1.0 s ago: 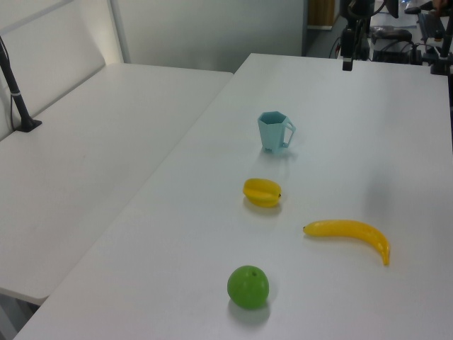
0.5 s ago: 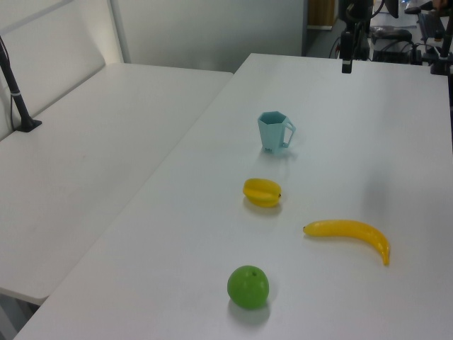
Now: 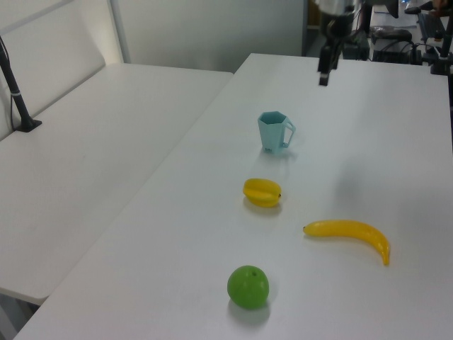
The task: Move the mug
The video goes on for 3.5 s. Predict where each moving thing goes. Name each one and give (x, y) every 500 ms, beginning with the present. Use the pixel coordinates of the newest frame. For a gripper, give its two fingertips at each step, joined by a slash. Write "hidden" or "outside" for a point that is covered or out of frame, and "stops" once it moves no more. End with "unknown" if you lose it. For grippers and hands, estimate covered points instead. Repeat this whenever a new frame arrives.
light blue hexagonal mug: (275, 132) (275, 132) (275, 132) (277, 131) (283, 129) (303, 139) (317, 145) (321, 145)
black robot gripper: (323, 84)/(333, 69) (295, 125)/(306, 108) (288, 141)/(297, 127) (290, 140)/(295, 132) (297, 138)/(301, 132) (317, 148)/(321, 142) (334, 156)/(341, 145) (334, 133)/(345, 116)

